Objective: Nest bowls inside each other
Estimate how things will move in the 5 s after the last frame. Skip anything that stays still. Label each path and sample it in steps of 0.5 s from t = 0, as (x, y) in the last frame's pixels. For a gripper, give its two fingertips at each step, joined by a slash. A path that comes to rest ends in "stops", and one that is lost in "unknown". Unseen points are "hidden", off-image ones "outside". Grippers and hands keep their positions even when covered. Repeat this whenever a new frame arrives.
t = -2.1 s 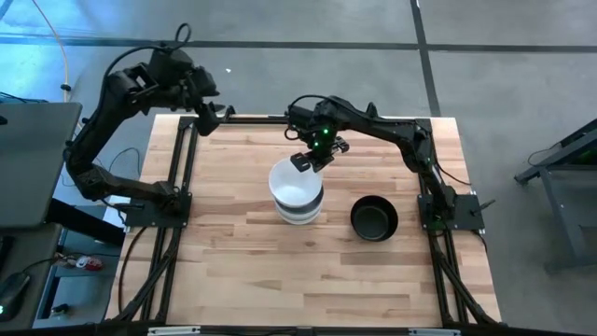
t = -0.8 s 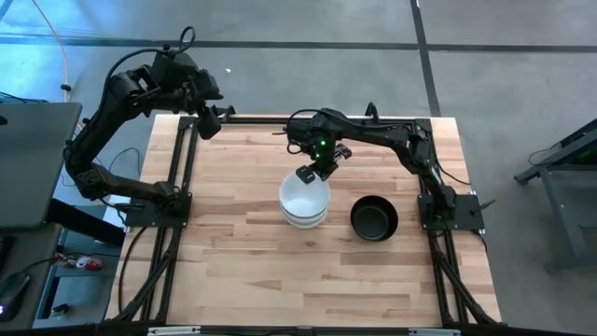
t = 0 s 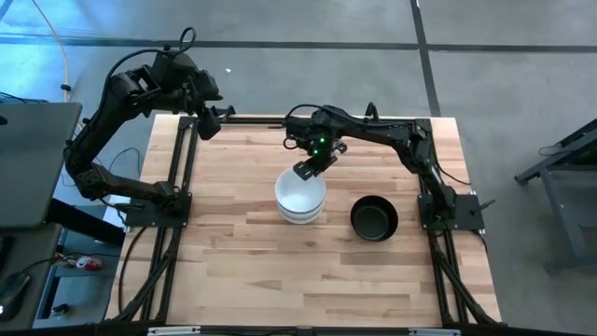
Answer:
robot's right gripper: (315, 176)/(321, 172) (319, 175)/(320, 174) (317, 175)/(320, 172) (313, 167)/(317, 165) (315, 167)/(315, 166) (314, 168)/(314, 168) (314, 171)/(314, 171) (315, 173)/(315, 173) (311, 168)/(311, 168) (312, 148)/(312, 148) (332, 122)/(332, 122)

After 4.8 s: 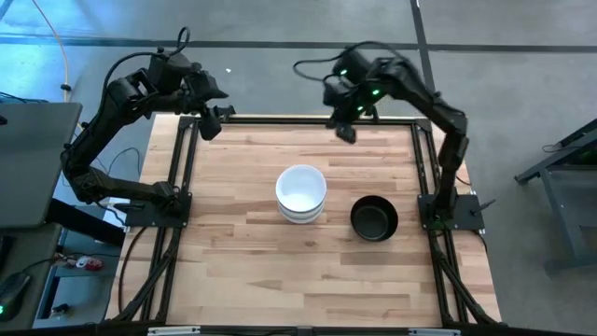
robot's left gripper: (228, 97)/(232, 109) (237, 100)/(239, 112) (248, 110)/(248, 123) (270, 126)/(269, 138) (276, 127)/(274, 140) (277, 127)/(275, 140) (269, 125)/(268, 137) (270, 120)/(271, 132) (269, 123)/(271, 134) (268, 125)/(269, 136) (263, 129)/(264, 141)
robot's right gripper: (326, 129)/(326, 129) (347, 116)/(347, 116) (379, 112)/(379, 112) (390, 104)/(390, 104) (404, 147)/(404, 147) (408, 180)/(408, 180) (398, 181)/(398, 181) (397, 184)/(397, 184) (390, 193)/(391, 191) (380, 193)/(383, 189) (375, 203)/(377, 198)

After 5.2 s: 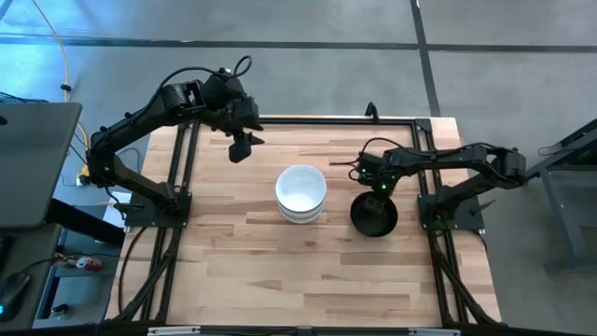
black bowl: (374, 214) (374, 213) (374, 213) (374, 213) (371, 211) (365, 200) (356, 170) (339, 149) (317, 158) (305, 172) (300, 183)
robot's left gripper: (263, 130)/(264, 141) (262, 128)/(263, 139) (261, 128)/(262, 140) (260, 129)/(261, 140) (260, 130)/(261, 141) (260, 130)/(261, 141) (260, 130)/(261, 141) (260, 130)/(261, 141) (231, 120)/(234, 131) (207, 103)/(213, 113) (210, 105)/(214, 115)
robot's right gripper: (372, 204)/(374, 199) (371, 195)/(373, 191) (375, 190)/(377, 185) (375, 194)/(376, 189) (374, 195)/(375, 191) (372, 189)/(372, 189) (370, 158)/(370, 158) (358, 140)/(358, 140) (331, 150)/(331, 150) (321, 160)/(321, 160) (316, 171)/(316, 171)

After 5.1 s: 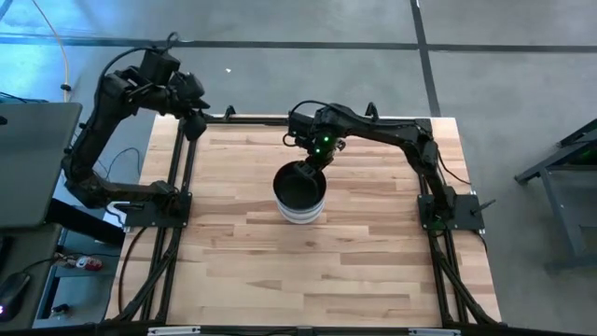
robot's left gripper: (210, 108)/(214, 118) (216, 130)/(219, 139) (214, 126)/(217, 136) (213, 126)/(216, 135) (221, 129)/(221, 140) (228, 134)/(226, 145) (203, 92)/(210, 100) (203, 79)/(214, 85) (228, 73)/(237, 78) (284, 106)/(288, 116) (301, 151)/(302, 162)
robot's right gripper: (316, 172)/(316, 172) (319, 170)/(319, 170) (317, 180)/(317, 180) (311, 183)/(316, 178) (307, 176)/(314, 169) (293, 171)/(293, 159) (311, 122)/(312, 109) (323, 105)/(325, 92) (341, 76)/(345, 62) (372, 47)/(379, 33) (375, 53)/(381, 39)

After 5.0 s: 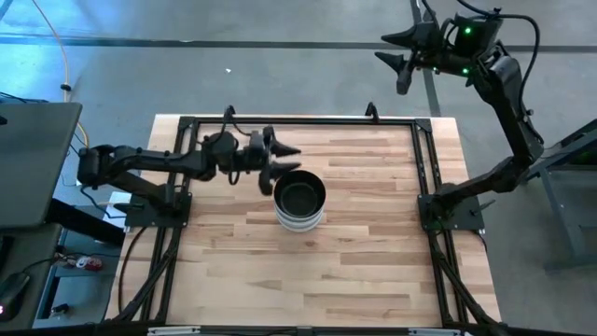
robot's left gripper: (301, 151)/(302, 162) (277, 158)/(277, 172) (237, 143)/(239, 157) (216, 151)/(218, 164) (209, 160)/(209, 172) (213, 167)/(212, 180) (208, 164)/(206, 176) (209, 164)/(209, 177) (230, 176)/(230, 187) (235, 186)/(235, 198) (235, 194)/(234, 206)
robot's right gripper: (375, 53)/(381, 39) (374, 59)/(378, 45) (376, 77)/(378, 62) (396, 89)/(395, 73) (405, 73)/(403, 56) (405, 72)/(403, 57) (405, 74)/(402, 58) (405, 74)/(403, 58) (405, 74)/(402, 59) (405, 84)/(401, 69) (403, 92)/(399, 76)

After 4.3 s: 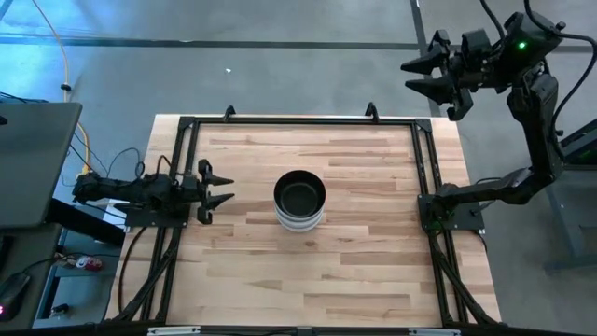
robot's left gripper: (234, 182)/(235, 194) (235, 194)/(233, 206) stops
robot's right gripper: (405, 83)/(400, 68) (403, 90)/(399, 75) (408, 84)/(404, 66) (400, 133)/(392, 119) (435, 153)/(430, 135) (473, 133)/(478, 119) (434, 112)/(441, 104) (409, 116)/(416, 110) (406, 125)/(412, 116) (404, 129)/(412, 121) (384, 144)/(390, 135)

